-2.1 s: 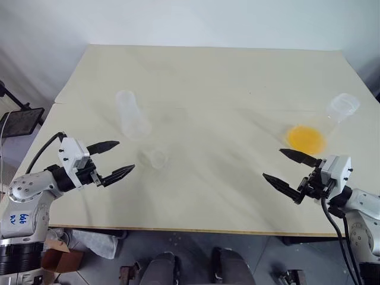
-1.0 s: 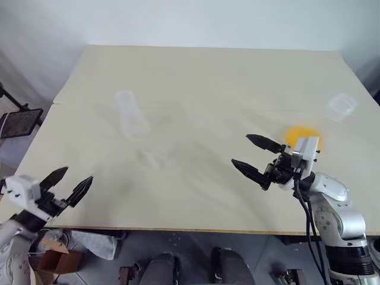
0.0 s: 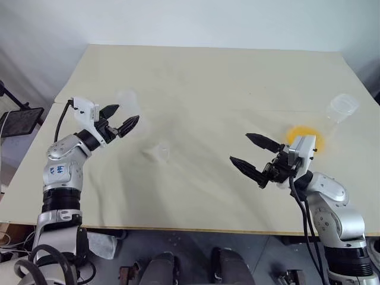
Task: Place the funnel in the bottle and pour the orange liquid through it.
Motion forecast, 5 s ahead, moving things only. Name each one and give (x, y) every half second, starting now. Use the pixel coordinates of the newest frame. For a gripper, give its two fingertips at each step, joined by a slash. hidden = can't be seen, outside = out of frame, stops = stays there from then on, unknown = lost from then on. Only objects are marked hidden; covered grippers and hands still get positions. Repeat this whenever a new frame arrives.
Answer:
translucent conical flask: (133, 117) (135, 116) (138, 115) (173, 119) (214, 130) (218, 131) (213, 129) (211, 131) (216, 132) stops
left gripper: (119, 105)/(140, 116) (120, 100)/(141, 107) (122, 96)/(144, 100) (169, 97)/(186, 107) (219, 108)/(230, 124) (223, 107)/(234, 132) (159, 118)/(173, 139) (83, 147)/(104, 163) (84, 166)/(105, 181) (132, 146)/(153, 159) (147, 147)/(164, 159)
right gripper: (246, 134)/(230, 157) (248, 133)/(231, 155) (250, 133)/(232, 154) (272, 141)/(248, 160) (297, 150)/(266, 167) (295, 146)/(265, 166) (269, 145)/(249, 170) (240, 147)/(230, 177) (235, 157)/(229, 188) (241, 163)/(233, 192) (243, 162)/(234, 191)

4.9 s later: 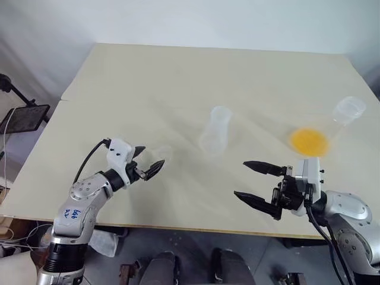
small clear funnel: (161, 154) (159, 150) (160, 148) (164, 134) (193, 109) (210, 97) (209, 104) (216, 109) (218, 110) (209, 141) (198, 175)
large clear carafe: (327, 128) (327, 128) (327, 128) (327, 128) (327, 128) (327, 128) (327, 128) (327, 128) (327, 128) (324, 126) (320, 123)
left gripper: (145, 147)/(164, 160) (151, 148)/(160, 153) (154, 151)/(157, 153) (151, 132)/(154, 135) (179, 111)/(181, 113) (197, 94)/(198, 96) (196, 104)/(197, 106) (203, 107)/(204, 109) (211, 106)/(213, 107) (196, 97)/(201, 103) (175, 90)/(184, 100)
right gripper: (243, 163)/(234, 192) (245, 162)/(234, 189) (245, 160)/(234, 189) (251, 162)/(238, 188) (285, 149)/(261, 170) (307, 141)/(275, 158) (305, 135)/(272, 151) (302, 135)/(268, 151) (299, 137)/(265, 151) (295, 137)/(262, 153) (292, 139)/(259, 157)

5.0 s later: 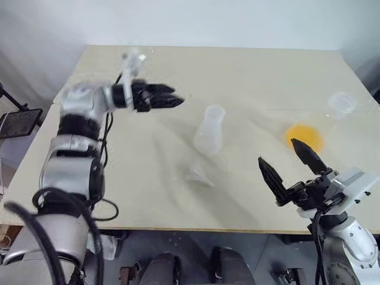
translucent conical flask: (210, 131) (212, 132) (218, 132) (216, 132) (218, 132) (218, 132) (221, 132) (222, 132) (220, 132) stops
small clear funnel: (198, 175) (204, 169) (208, 170) (206, 171) (208, 170) (207, 165) (202, 139) (209, 112) (220, 105) (227, 109) (225, 110)
large clear carafe: (320, 123) (324, 126) (329, 129) (327, 128) (329, 129) (330, 129) (333, 130) (332, 130) (332, 130) (332, 130) (329, 128)
left gripper: (175, 90)/(184, 100) (108, 160)/(113, 182) (141, 157)/(145, 183) (186, 162)/(188, 187) (200, 163)/(203, 184) (207, 164)/(207, 174) (196, 137)/(197, 142) (200, 108)/(201, 110) (213, 106)/(214, 109) (226, 105)/(221, 122) (188, 107)/(189, 130)
right gripper: (292, 139)/(259, 157) (261, 163)/(245, 195) (277, 175)/(264, 207) (283, 180)/(266, 212) (282, 181)/(263, 211) (286, 182)/(264, 210) (298, 177)/(271, 200) (313, 172)/(281, 189) (321, 171)/(286, 185) (317, 169)/(283, 183) (346, 179)/(308, 187)

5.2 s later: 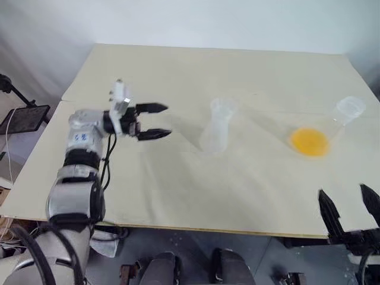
large clear carafe: (327, 127) (326, 127) (324, 126) (325, 126) (324, 123) (307, 113) (287, 100) (267, 87) (268, 80) (267, 73) (267, 71)
left gripper: (168, 107)/(172, 132) (161, 124)/(166, 148) (161, 127)/(167, 152) (161, 123)/(169, 146) (161, 120)/(170, 144) (160, 121)/(169, 146) (158, 123)/(168, 148) (156, 125)/(167, 151) stops
right gripper: (362, 184)/(321, 189) (376, 169)/(339, 166) (369, 140)/(338, 134) (358, 118)/(331, 111) (354, 114)/(328, 104) (324, 101)/(302, 101) (288, 86)/(270, 99) (252, 71)/(239, 97) (245, 68)/(236, 97) (238, 70)/(232, 99) (235, 73)/(232, 102)

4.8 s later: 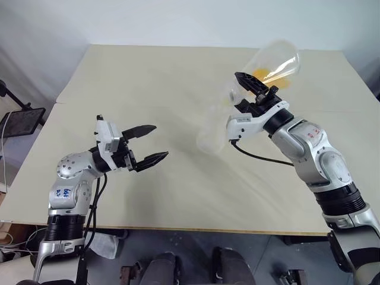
large clear carafe: (267, 71) (268, 71) (269, 69) (270, 70) (270, 68) (268, 66) (268, 65) (267, 63) (266, 62) (267, 61) (269, 59)

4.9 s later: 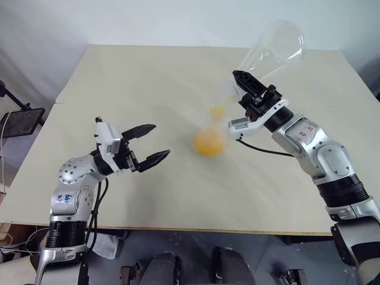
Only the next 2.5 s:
large clear carafe: (269, 59) (270, 58) (302, 76) (330, 96) (329, 110) (329, 124)
right gripper: (233, 71)/(235, 99) (233, 69)/(235, 97) (299, 65)/(281, 80) (351, 87)/(323, 82) (352, 97)/(321, 92) (354, 107)/(320, 103)

